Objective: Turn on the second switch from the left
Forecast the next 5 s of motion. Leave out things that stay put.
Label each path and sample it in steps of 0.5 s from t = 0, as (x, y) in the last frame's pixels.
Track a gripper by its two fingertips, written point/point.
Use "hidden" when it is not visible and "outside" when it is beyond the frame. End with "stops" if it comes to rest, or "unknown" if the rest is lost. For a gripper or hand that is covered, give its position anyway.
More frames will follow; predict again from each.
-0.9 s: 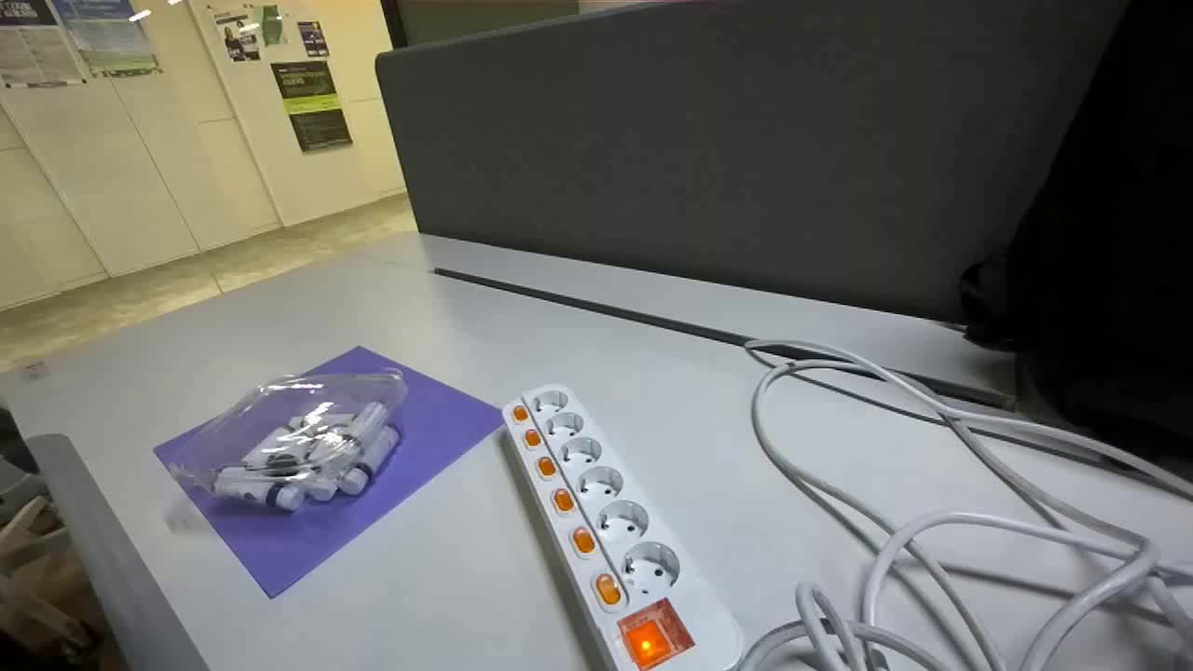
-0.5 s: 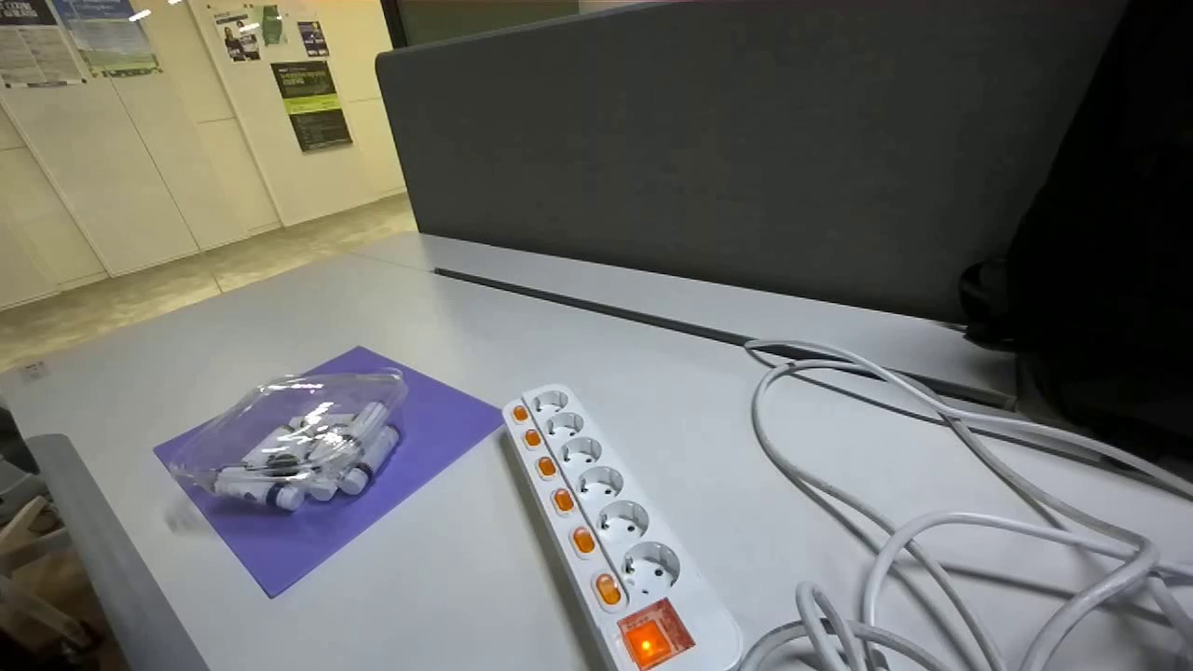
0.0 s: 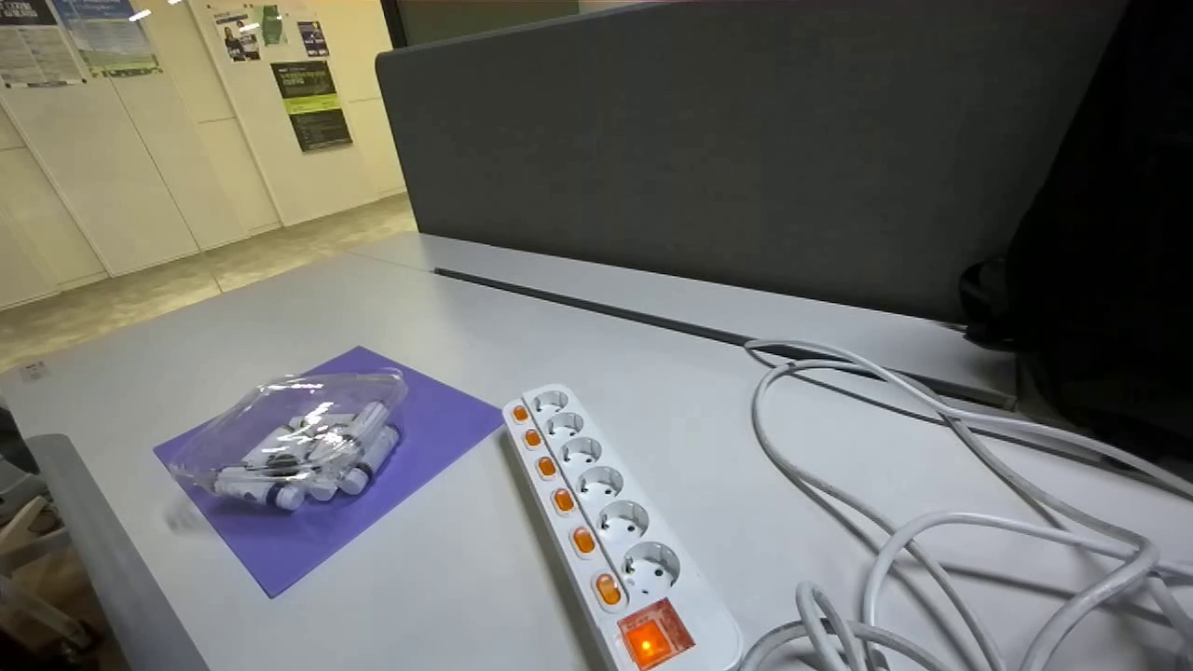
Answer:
robot gripper: outside outside (231, 87)/(206, 83) (371, 206)/(334, 198) (380, 218)/(347, 207) (437, 301)/(405, 277) (515, 355)/(489, 337) (526, 398)/(515, 390) (516, 426)/(513, 421) stops

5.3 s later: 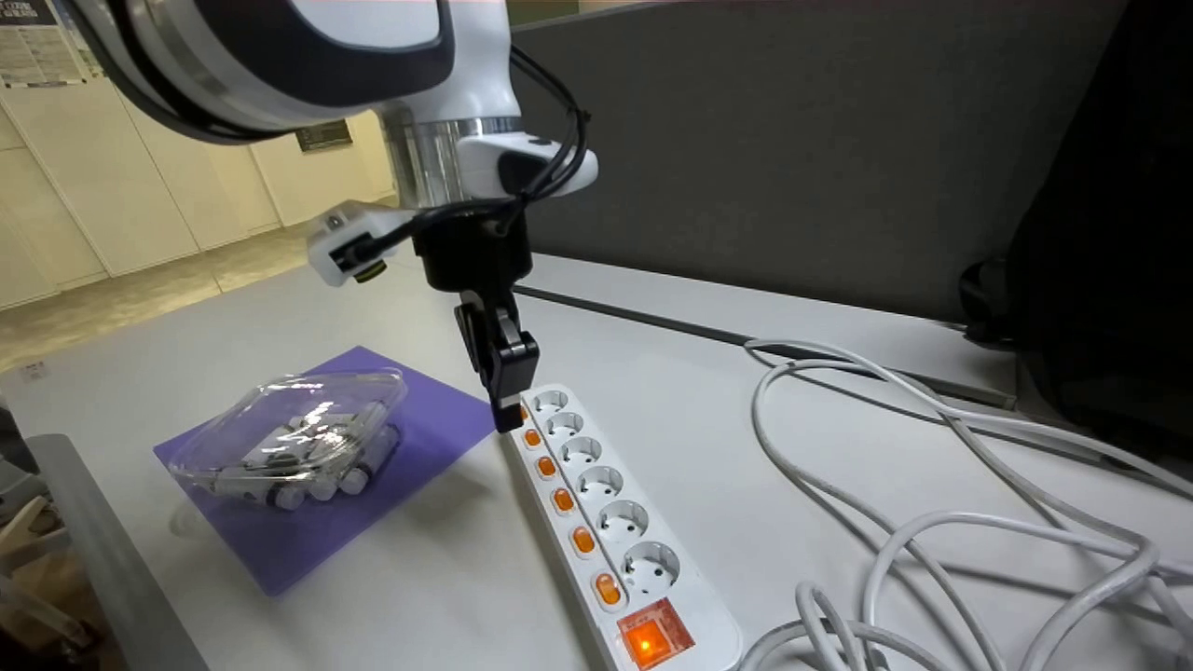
robot gripper: (511, 429)/(507, 423) (519, 423)/(515, 417) (552, 421)/(546, 417) (537, 427)/(532, 422) (522, 432)/(518, 427) (518, 433)/(514, 427) (520, 431)/(516, 425) stops

